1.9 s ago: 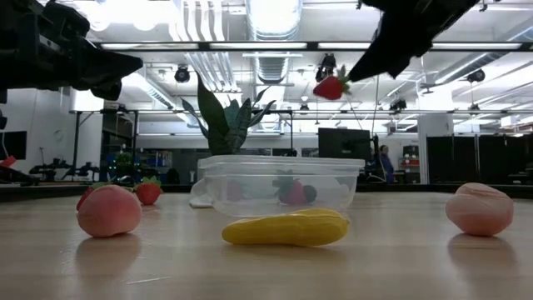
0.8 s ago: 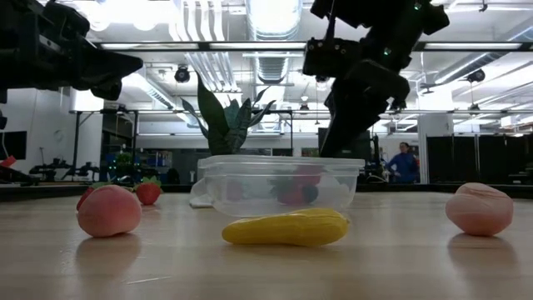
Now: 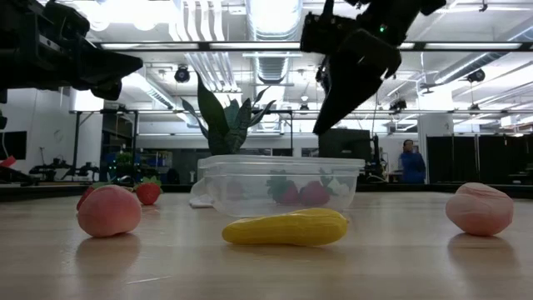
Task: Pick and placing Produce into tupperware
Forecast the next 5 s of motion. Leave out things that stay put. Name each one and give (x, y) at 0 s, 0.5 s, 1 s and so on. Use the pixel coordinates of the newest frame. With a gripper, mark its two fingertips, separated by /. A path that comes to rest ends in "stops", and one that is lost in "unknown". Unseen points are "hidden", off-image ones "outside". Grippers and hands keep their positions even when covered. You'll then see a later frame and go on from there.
robot's left gripper: (138, 75)/(138, 75) (138, 75)/(138, 75) (138, 75)/(138, 75) (138, 78)/(138, 78) (140, 84)/(140, 84) (140, 83)/(140, 83) (140, 79)/(140, 79) (140, 78)/(140, 78) (142, 84)/(142, 84) (143, 88)/(143, 88) (143, 88)/(143, 88)
robot's right gripper: (319, 130)/(318, 131) (385, 14)/(381, 23) outside outside/(444, 16) (474, 100)/(430, 112) (471, 116)/(431, 126) (485, 144)/(444, 155) (497, 186)/(454, 189) (502, 210)/(460, 207) (492, 209)/(454, 205) (479, 206)/(464, 205)

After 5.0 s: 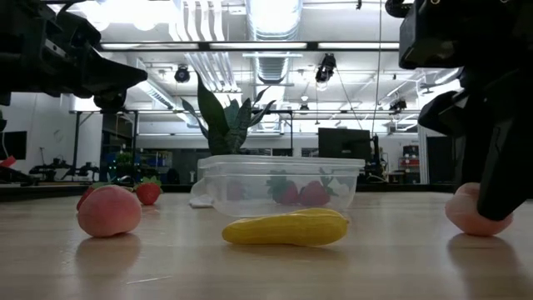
pale pink round produce: (479, 209) (396, 154) (329, 127) (303, 136) (303, 147) (304, 167) (303, 173) stops
robot's right gripper: (479, 206)/(464, 205) (439, 170)/(429, 171) (318, 118)/(316, 119) (302, 136)/(302, 137) (305, 139)/(303, 141) (303, 156)/(302, 157) (302, 169)/(301, 170) (297, 163)/(296, 164) (292, 88)/(289, 98) outside outside

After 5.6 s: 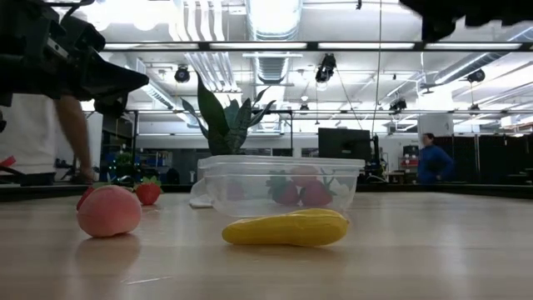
robot's left gripper: (144, 92)/(144, 92) (156, 66)/(155, 64) (205, 53)/(203, 44) (199, 106)/(196, 101) (163, 137)/(163, 130) (154, 168)/(155, 165) (156, 182)/(158, 181) (162, 174)/(163, 171) (165, 167)/(168, 162) (166, 176)/(175, 167) (165, 187)/(175, 179)
robot's right gripper: outside (374, 39)/(371, 45) (360, 34)/(361, 37) (356, 43)/(359, 45) stops

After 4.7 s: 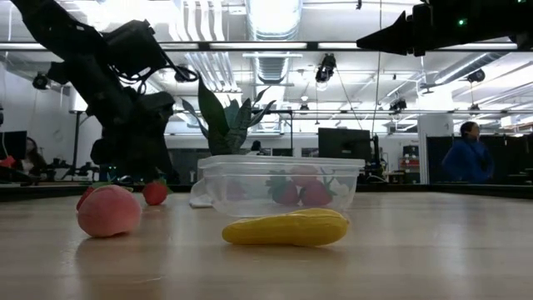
red strawberry: (156, 192) (150, 192) (145, 192) (139, 192) (131, 193) (131, 193) (131, 193) (131, 193) (131, 193) (134, 190) (148, 176)
robot's left gripper: (166, 182)/(176, 173) (166, 184)/(176, 175) (164, 190)/(174, 182) (164, 196)/(174, 188) (163, 187)/(170, 178) (145, 176)/(144, 169) (130, 181)/(125, 177) (128, 197)/(122, 195) (130, 195)/(125, 192) (128, 192)/(127, 191) (135, 182)/(135, 182)

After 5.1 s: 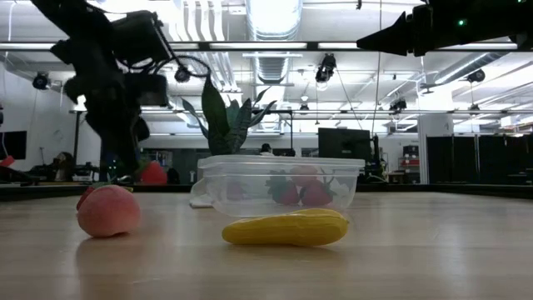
red strawberry: (151, 173) (196, 118) (217, 132) (233, 148) (238, 145) (239, 144) (238, 168) (237, 192) stops
robot's left gripper: (142, 171)/(142, 171) (183, 118)/(183, 118) (212, 127)/(212, 127) (223, 144)/(223, 144) (228, 139)/(228, 139) (228, 138)/(228, 138) (238, 136)/(235, 132) (246, 141)/(247, 142) (247, 169)/(249, 171) (247, 179)/(249, 181) (247, 181)/(249, 183)

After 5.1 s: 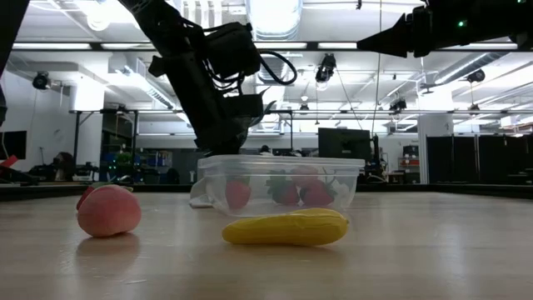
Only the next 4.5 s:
red strawberry: hidden hidden (232, 178) (229, 158) (239, 130) (255, 126) (260, 144) (260, 146) (281, 174) (296, 193)
robot's left gripper: (247, 181)/(249, 183) (248, 183)/(248, 183) (243, 181)/(243, 181) (241, 150)/(241, 150) (255, 102)/(255, 102) (276, 105)/(276, 105) (278, 129)/(278, 129) (277, 130)/(277, 130) (278, 132)/(276, 129) (203, 116)/(200, 109)

